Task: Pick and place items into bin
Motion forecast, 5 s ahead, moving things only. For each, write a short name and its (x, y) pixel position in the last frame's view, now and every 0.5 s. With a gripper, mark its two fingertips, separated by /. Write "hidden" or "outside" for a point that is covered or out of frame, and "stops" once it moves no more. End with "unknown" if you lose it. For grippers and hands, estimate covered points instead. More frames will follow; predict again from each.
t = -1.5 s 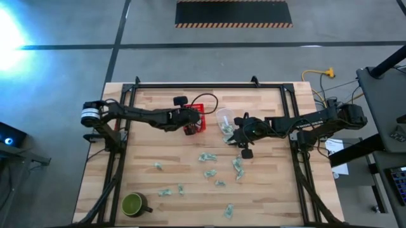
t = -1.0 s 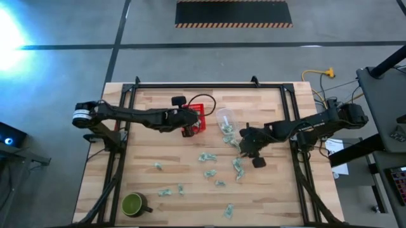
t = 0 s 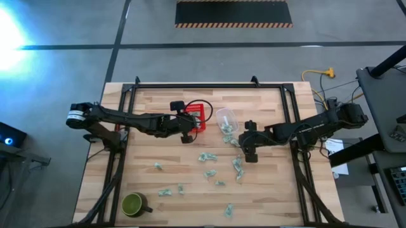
green wrapped candy: (234, 142) (234, 142) (234, 141) (234, 141) (233, 143) (233, 131) (231, 128) (229, 128) stops
robot's right gripper: (239, 147)/(239, 141) (237, 150)/(237, 143) (237, 148)/(237, 145) (237, 145)/(237, 145) (237, 147)/(237, 147) (237, 129)/(237, 129) (234, 121)/(234, 121) (232, 127)/(232, 122) (235, 148)/(234, 143) (225, 151)/(223, 147) (223, 145)/(223, 142)

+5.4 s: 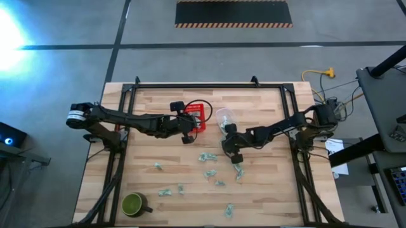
green wrapped candy: (225, 141) (226, 141) hidden hidden hidden hidden hidden hidden hidden hidden (231, 129)
robot's right gripper: (223, 147)/(222, 144) (225, 147)/(225, 144) (235, 155)/(234, 153) (233, 152)/(233, 148) (233, 152)/(232, 143) (234, 152)/(233, 144) (233, 153)/(233, 145) (233, 152)/(233, 147) (234, 149)/(234, 148) (232, 147)/(232, 147) (231, 121)/(231, 121)

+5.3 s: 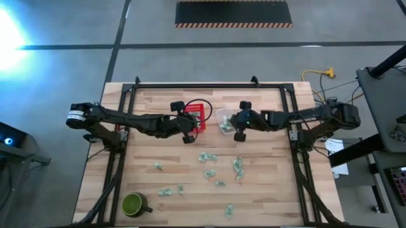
robot's left gripper: (194, 116)/(195, 119) (193, 121)/(193, 124) (169, 147)/(169, 150) (164, 165)/(163, 168) (162, 165)/(161, 168) (162, 166)/(161, 169) (161, 167)/(161, 168) (163, 166)/(163, 167) (183, 134)/(183, 134) (195, 115)/(195, 116) (195, 115)/(195, 115)
robot's right gripper: (230, 120)/(231, 119) (228, 120)/(229, 114) (227, 125)/(227, 119) (225, 130)/(225, 125) (225, 133)/(224, 128) (225, 134)/(225, 128) stops

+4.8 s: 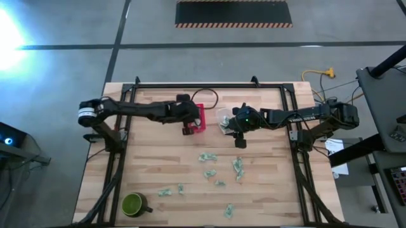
green wrapped candy: (239, 161) (239, 161) (239, 161) (239, 161) (239, 161) (239, 161) (239, 161) (237, 157) (233, 142) (229, 126) (228, 121)
robot's right gripper: (225, 134)/(225, 130) (226, 141)/(225, 136) (238, 158)/(237, 154) (241, 162)/(239, 157) (240, 162)/(239, 157) (241, 163)/(240, 158) (241, 159)/(240, 158) (238, 158)/(238, 158) (230, 139)/(230, 139) (231, 120)/(231, 120) (229, 120)/(230, 116)

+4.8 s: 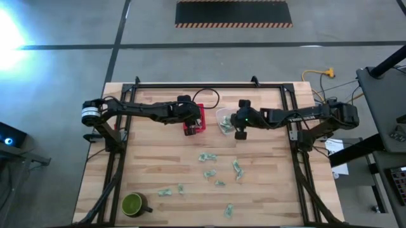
green wrapped candy: (203, 157) (203, 157) (203, 157) (203, 157) (203, 157) (203, 157) (203, 157) (204, 157) (203, 155) (199, 143) (196, 136)
robot's left gripper: (195, 113)/(196, 117) (193, 119)/(194, 123) (189, 138)/(189, 142) (199, 155)/(197, 159) (201, 156)/(200, 160) (201, 159)/(199, 162) (202, 157)/(200, 161) (203, 157)/(202, 161) (202, 159)/(202, 159) (200, 152)/(200, 152) (197, 126)/(197, 126)
robot's right gripper: (231, 120)/(231, 118) (229, 122)/(230, 117) (227, 131)/(227, 126) (229, 143)/(228, 138) stops

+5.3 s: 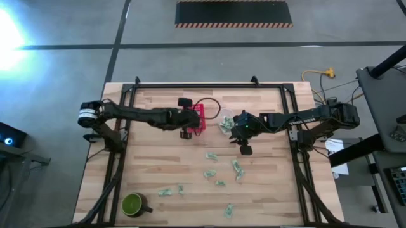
green wrapped candy: (211, 156) (211, 156) (211, 156) (211, 156) (211, 156) (211, 156) (211, 156) (211, 156) (212, 155) (211, 155) (224, 138)
robot's left gripper: (194, 116)/(194, 116) (193, 114)/(193, 115) (194, 114)/(194, 118) (193, 125)/(193, 129) (189, 130)/(190, 134) stops
robot's right gripper: (230, 143)/(229, 140) (230, 143)/(229, 140) (226, 148)/(225, 144) (221, 159)/(220, 155) (214, 160)/(212, 152) (215, 160)/(214, 152) (215, 160)/(214, 152) (215, 158)/(215, 152) (215, 155)/(215, 153) (213, 154)/(213, 153) (226, 137)/(226, 137)

